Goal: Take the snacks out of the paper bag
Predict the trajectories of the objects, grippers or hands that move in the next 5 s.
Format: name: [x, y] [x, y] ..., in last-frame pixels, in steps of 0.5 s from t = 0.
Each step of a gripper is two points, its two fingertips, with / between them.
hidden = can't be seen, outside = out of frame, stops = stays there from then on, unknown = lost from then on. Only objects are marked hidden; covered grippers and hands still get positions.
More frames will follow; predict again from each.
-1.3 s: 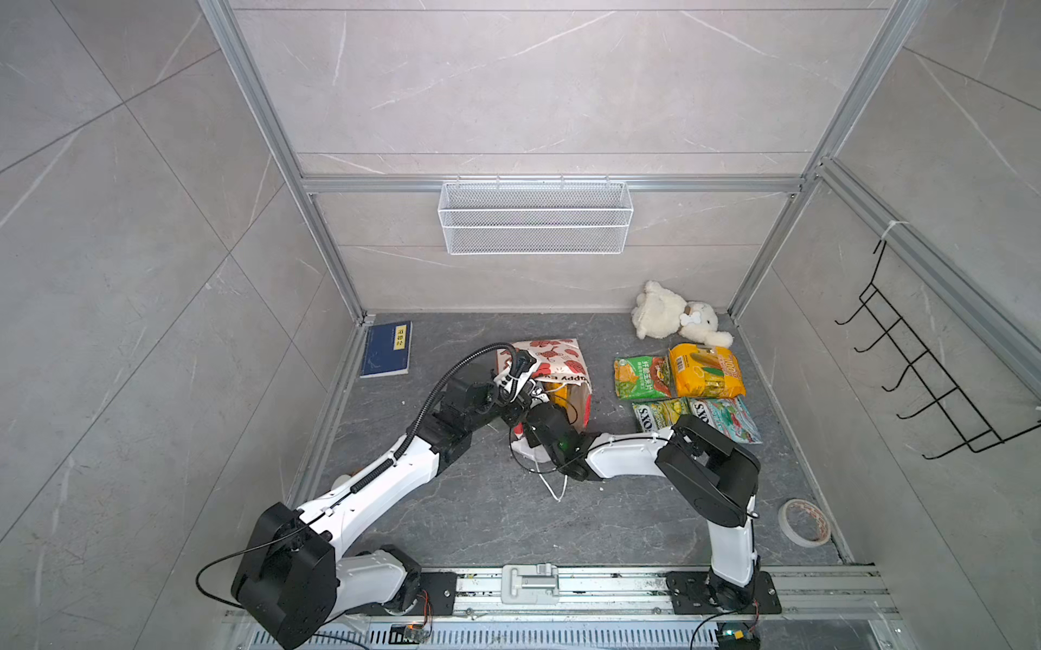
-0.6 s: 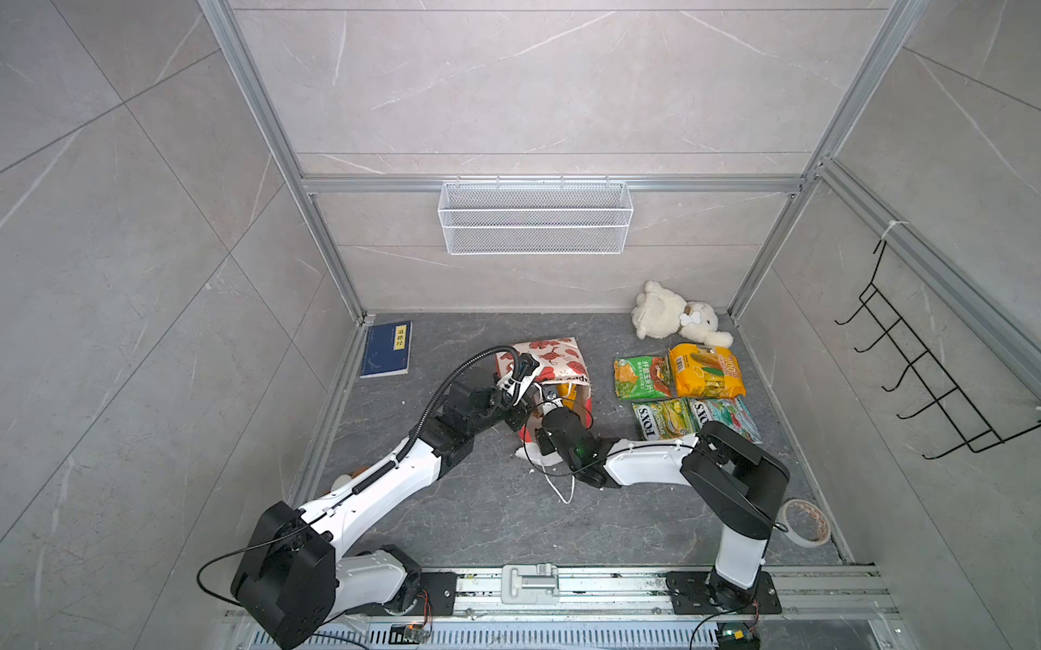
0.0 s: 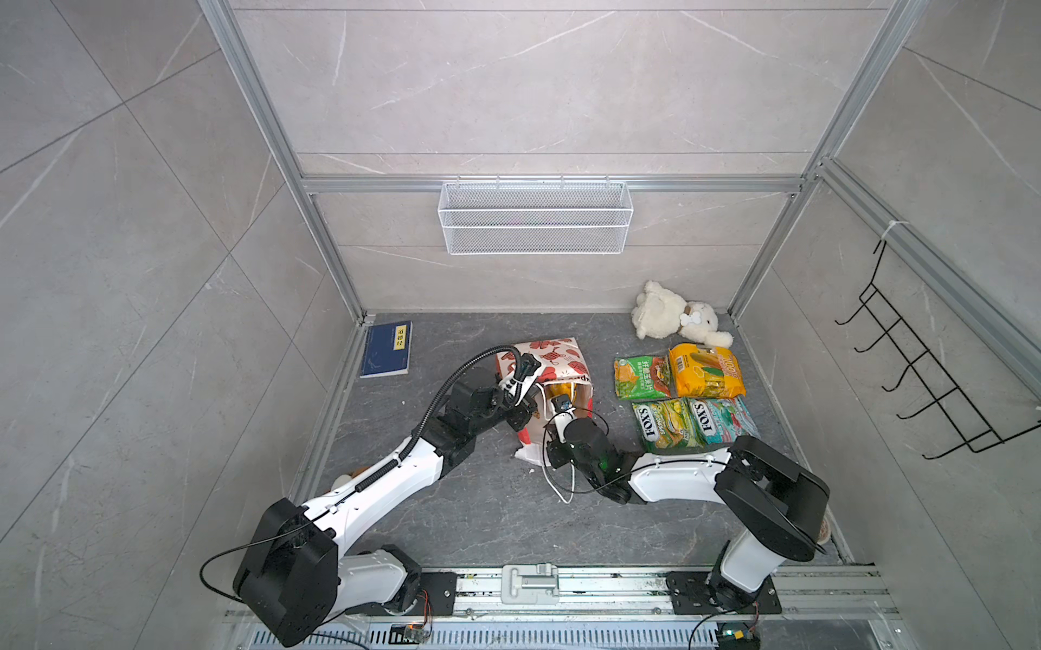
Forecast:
yellow snack packet: [558, 387] [557, 387] [556, 388] [554, 388] [552, 388] [551, 391] [552, 396] [553, 399] [554, 404] [555, 405] [570, 406]
left gripper: [540, 388]/[543, 393] [538, 388]/[542, 393] [536, 388]/[540, 393] [535, 388]/[538, 393] [535, 388]/[538, 393] [536, 391]/[539, 396] [539, 397]/[542, 402] [544, 406]/[547, 411] [548, 409]/[551, 414] [547, 406]/[550, 410] [552, 396]/[555, 400]
right gripper: [548, 413]/[563, 406] [540, 407]/[554, 400] [533, 401]/[546, 394] [530, 401]/[543, 394] [539, 417]/[552, 409] [538, 430]/[549, 421] [535, 430]/[545, 423] [535, 427]/[545, 419] [542, 434]/[551, 428] [541, 441]/[550, 437] [554, 432]/[565, 428]

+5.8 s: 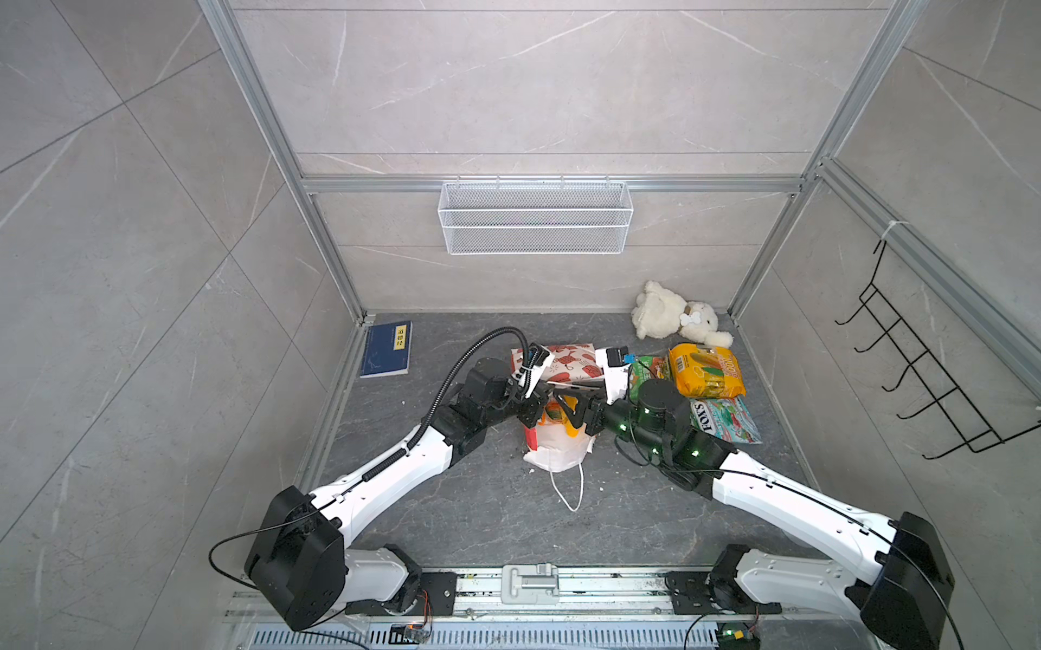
red and white paper bag: [558, 401] [574, 426] [553, 406] [535, 386] [535, 383] [535, 382] [535, 380] [532, 377] [530, 377] [527, 382] [520, 379]
orange snack packet: [555, 405] [568, 424] [548, 405] [529, 385] [529, 383] hidden hidden hidden hidden hidden [535, 421]
yellow snack packet: [568, 408] [587, 439] [559, 419] [543, 383] [542, 383] [544, 383] [544, 383] [542, 382] [542, 382] hidden [532, 385]
left gripper: [548, 388]/[551, 393] [566, 390]/[569, 395] [542, 374]/[545, 379] [523, 365]/[526, 370] [527, 363]/[530, 368] [528, 366]/[531, 370] [531, 369]/[534, 374] [535, 374]/[538, 378] [537, 378]/[540, 383] stops
right gripper: [558, 401]/[566, 393] [574, 427]/[582, 422] [544, 395]/[548, 385] [550, 328]/[553, 321] [577, 382]/[582, 375] [549, 407]/[559, 399] [532, 420]/[546, 409] [531, 412]/[547, 400] [532, 401]/[548, 391] [530, 400]/[542, 392] [538, 413]/[545, 407]

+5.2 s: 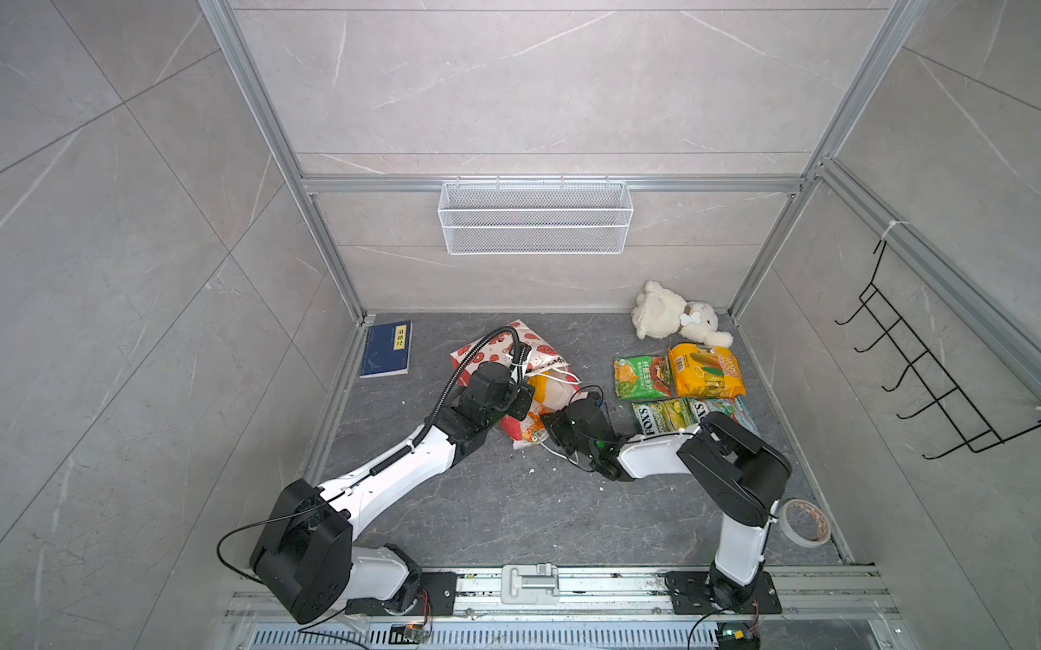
orange snack packet: [535, 421] [555, 422] [595, 382] [579, 362] [578, 374] [582, 375] stops
left gripper: [530, 385]/[534, 390] [520, 379]/[524, 383] [511, 376]/[514, 381] [506, 395]/[510, 400] [508, 400]/[511, 405] [512, 400]/[515, 405] [515, 399]/[518, 404] [517, 396]/[520, 401] [519, 392]/[523, 397] stops
right gripper: [542, 419]/[547, 414] [564, 409]/[568, 405] [604, 370]/[607, 365] [582, 347]/[585, 342] [578, 359]/[581, 355] [588, 363]/[592, 358] [603, 361]/[608, 353] [595, 391]/[604, 379] [553, 438]/[566, 426] [537, 418]/[550, 407] [527, 400]/[538, 390]

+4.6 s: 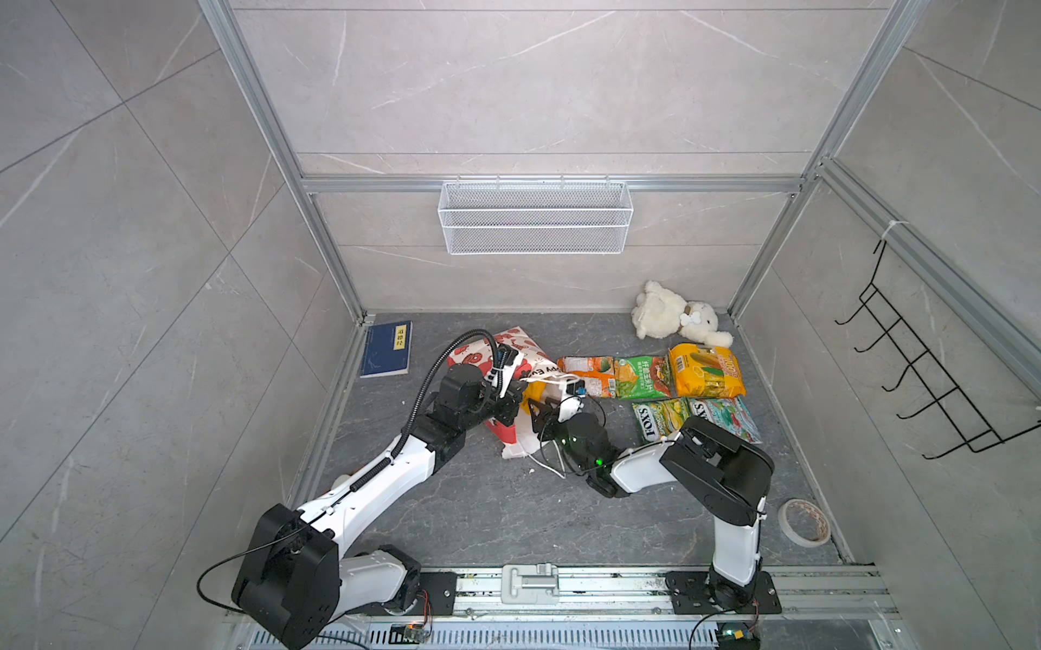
red and white paper bag: [514, 387] [507, 383] [503, 383] [506, 380] [506, 375] [509, 361] [501, 356] [473, 362] stops
yellow snack packet: [527, 393] [526, 393] [525, 394] [532, 397] [547, 406] [595, 389] [637, 365] [613, 379] [564, 400] [557, 411] [576, 420]
left gripper: [520, 390]/[524, 395] [520, 388]/[524, 393] [520, 388]/[523, 393] [518, 386]/[521, 391] [516, 377]/[519, 381] [506, 346]/[509, 352] [474, 327]/[477, 333] [449, 329]/[451, 337] [448, 325]/[450, 343] [467, 370]/[477, 385] [490, 445]/[512, 442]
right gripper: [534, 414]/[547, 403] [526, 399]/[537, 390] [526, 397]/[533, 390] [535, 404]/[540, 399] [548, 412]/[553, 407] [591, 388]/[596, 384] [631, 362]/[636, 359] [607, 374]/[612, 370] [564, 394]/[567, 389] [562, 406]/[565, 401] [593, 413]/[596, 408]

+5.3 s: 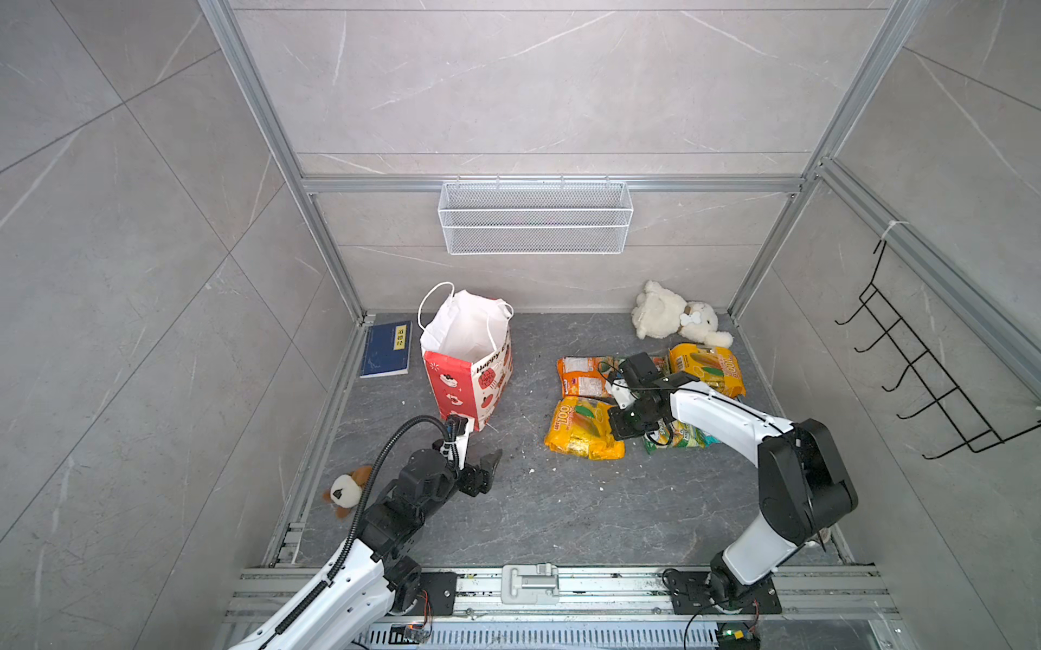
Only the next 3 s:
left gripper: [480, 453]/[501, 450] [461, 446]/[486, 444] [437, 439]/[468, 438] [413, 432]/[449, 432] [374, 439]/[423, 429] [379, 427]/[426, 421] [398, 422]/[442, 422]
right gripper: [608, 419]/[612, 413] [620, 418]/[629, 408] [639, 414]/[657, 407] [659, 411]/[686, 406] [669, 414]/[711, 409] [673, 410]/[729, 413] [669, 415]/[718, 414]

